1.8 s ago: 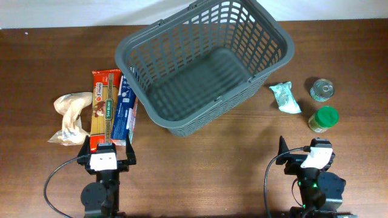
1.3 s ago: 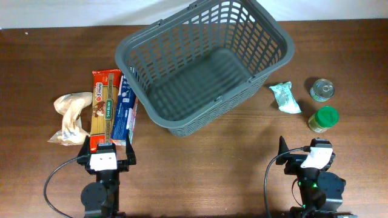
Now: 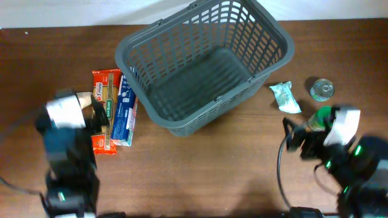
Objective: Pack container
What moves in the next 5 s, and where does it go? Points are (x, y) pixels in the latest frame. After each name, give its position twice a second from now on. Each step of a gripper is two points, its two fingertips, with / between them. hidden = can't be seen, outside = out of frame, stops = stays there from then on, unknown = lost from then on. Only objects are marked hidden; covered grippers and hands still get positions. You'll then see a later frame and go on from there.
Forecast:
grey plastic basket: (205, 65) (205, 65) (205, 65) (205, 65) (205, 65) (204, 65) (203, 63) (202, 58) (203, 53) (206, 46) (206, 46)
robot's left gripper: (48, 106)/(89, 94) (32, 55)/(76, 47) (43, 57)/(84, 50) stops
robot's right gripper: (286, 119)/(320, 117) (302, 50)/(339, 50) (281, 16)/(309, 21) (260, 31)/(289, 29) (261, 40)/(287, 38) (267, 44)/(285, 42) (270, 46)/(276, 46) (273, 53)/(278, 53) (274, 56)/(279, 56) (274, 55)/(278, 56) (268, 53)/(288, 59)

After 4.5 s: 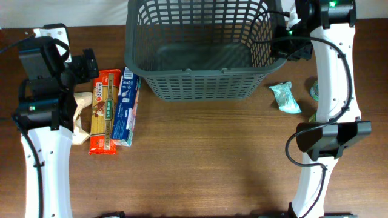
blue tissue pack: (125, 107) (125, 107) (125, 107) (125, 107) (125, 107) (123, 106) (121, 105) hidden hidden hidden (212, 47)
robot's left gripper: (45, 57)/(86, 51) (45, 57)/(86, 51) (45, 57)/(86, 51) (48, 54)/(88, 48) (101, 100)/(130, 96) (122, 118)/(136, 117) (111, 103)/(115, 103) outside outside (199, 27)/(200, 31) (196, 14)/(202, 43)
robot's right gripper: (274, 55)/(278, 56) (268, 53)/(288, 59) (278, 26)/(309, 32) outside outside outside outside outside stops

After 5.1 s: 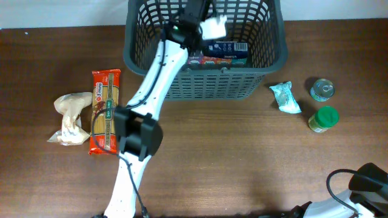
orange spaghetti packet: (105, 111) (105, 111) (105, 111) (105, 111) (105, 110) (96, 66) (95, 11) (150, 29) (205, 47) (208, 58) (208, 64)
robot's left gripper: (193, 5)/(202, 35) (54, 2)/(100, 23) (75, 91)/(104, 89) (96, 108)/(119, 104) (105, 107)/(107, 107) (80, 57)/(81, 57) outside (204, 17)/(205, 18) (208, 42)/(208, 44) (212, 52)/(212, 55) (204, 17)/(214, 49)

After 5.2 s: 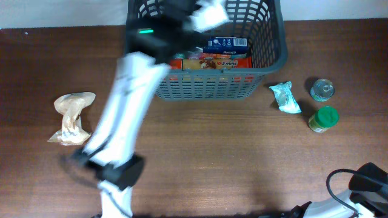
crumpled beige bag: (72, 119) (72, 119) (72, 119) (66, 106) (44, 68) (102, 5) (225, 17) (235, 53) (223, 68) (219, 73) (218, 73)
robot's left gripper: outside/(194, 29) (17, 75)/(60, 74) (53, 122)/(80, 115) (75, 124)/(76, 123) (46, 73)/(46, 73) outside (213, 13)/(213, 13) (219, 45)/(219, 45) (221, 36)/(225, 65) outside/(167, 1) (15, 31)/(59, 32)
robot's right gripper: outside outside outside outside outside outside outside outside outside outside (352, 68)/(384, 87)

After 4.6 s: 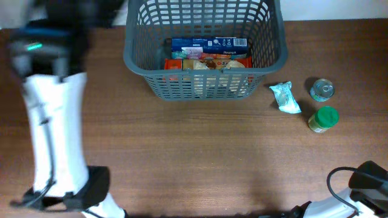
green-lidded jar: (323, 119) (323, 119) (323, 119) (323, 119) (323, 119) (323, 119) (315, 105) (296, 69) (277, 34) (266, 12) hidden
robot's left gripper: outside (21, 43)/(61, 40) (26, 45)/(64, 42) stops
robot's right gripper: outside (339, 83)/(370, 100) (317, 107)/(344, 122) (313, 109)/(339, 123) (311, 111)/(334, 125) (312, 112)/(332, 125) (313, 120)/(326, 128) (331, 94)/(345, 103) (316, 19)/(338, 21) (229, 31)/(246, 27) (227, 57)/(243, 53)

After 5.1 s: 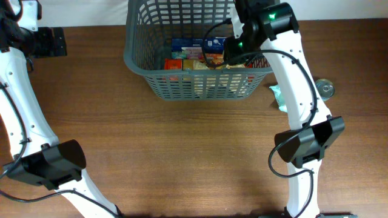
small tin can: (322, 90) (322, 90) (322, 90) (322, 90) (322, 90) (322, 90) (322, 90) (322, 90) (327, 81) (334, 70) hidden
robot's right gripper: (229, 59)/(244, 55) (230, 61)/(258, 56) (249, 22)/(284, 15) outside (336, 67)/(356, 85) (317, 71)/(341, 86) (314, 77)/(338, 91) (311, 84)/(332, 96) (314, 86)/(329, 95) (316, 81)/(332, 90) (329, 10)/(350, 19)

